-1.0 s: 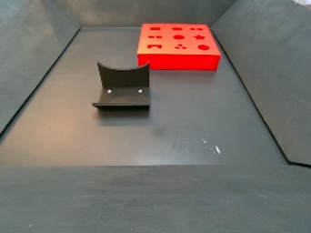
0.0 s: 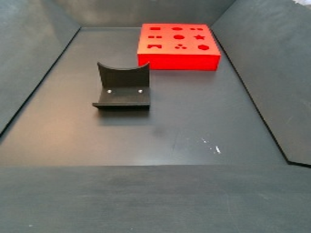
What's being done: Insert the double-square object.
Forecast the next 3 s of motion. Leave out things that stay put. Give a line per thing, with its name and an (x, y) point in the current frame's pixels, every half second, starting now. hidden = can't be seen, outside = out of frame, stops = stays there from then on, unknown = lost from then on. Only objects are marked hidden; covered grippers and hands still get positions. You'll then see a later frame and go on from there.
blue-gray double-square peg: hidden (149, 1) (154, 10) (156, 15) stops

